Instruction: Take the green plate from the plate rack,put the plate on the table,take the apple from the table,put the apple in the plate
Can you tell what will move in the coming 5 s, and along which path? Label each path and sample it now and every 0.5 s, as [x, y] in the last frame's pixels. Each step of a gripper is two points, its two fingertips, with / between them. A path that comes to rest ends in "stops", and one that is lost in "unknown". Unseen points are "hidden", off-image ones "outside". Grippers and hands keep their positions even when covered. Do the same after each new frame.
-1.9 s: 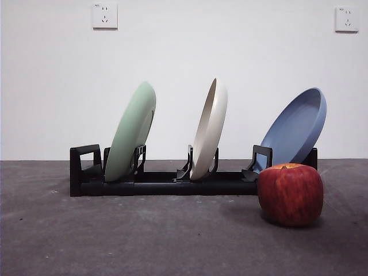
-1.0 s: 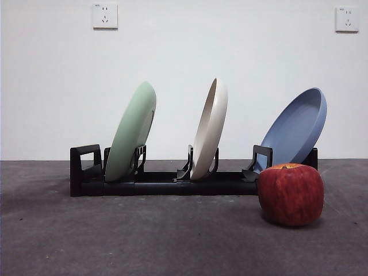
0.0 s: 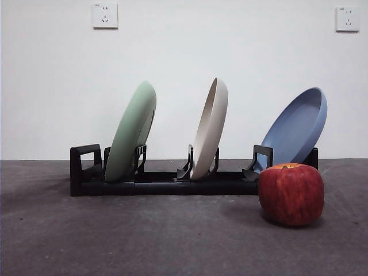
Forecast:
green plate: [131, 132] [131, 132] [131, 132] [131, 132] [131, 132] [133, 126] [137, 66] hidden [92, 1] [84, 109] [100, 191]
left gripper: outside outside [124, 88]/[161, 64] [134, 100]/[165, 88] [139, 96]/[162, 90] [144, 88]/[158, 88] outside outside outside [117, 84]/[125, 92] [147, 182]/[157, 193]

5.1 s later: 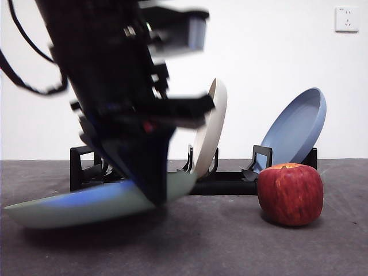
green plate: [102, 201] [108, 217] [113, 211] [112, 217] stops
red apple: [290, 194] [290, 194] [290, 194] [290, 194] [290, 194] [290, 194] [290, 194] [290, 194] [289, 194] [296, 192] [229, 90]
left gripper: [151, 194]/[160, 206] [155, 224]/[172, 239] [152, 240]/[186, 260] outside outside outside outside outside outside outside outside
right gripper: outside outside outside outside [299, 0]/[345, 33] [277, 63]/[331, 83] [261, 120]/[319, 129] [255, 180]/[314, 174] [266, 199]/[316, 188] [277, 196]/[324, 184] [207, 83]/[257, 91]

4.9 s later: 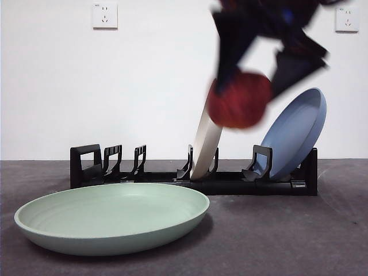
red apple: [239, 99] [154, 24] [115, 103] [117, 172] [116, 193] [113, 194] stops
right gripper: [218, 94]/[268, 99] [131, 4]/[181, 34] [87, 98]/[147, 109] [90, 172]/[149, 168] [90, 195]/[148, 188] [83, 174]/[153, 172] [100, 51]/[167, 77] outside outside outside outside

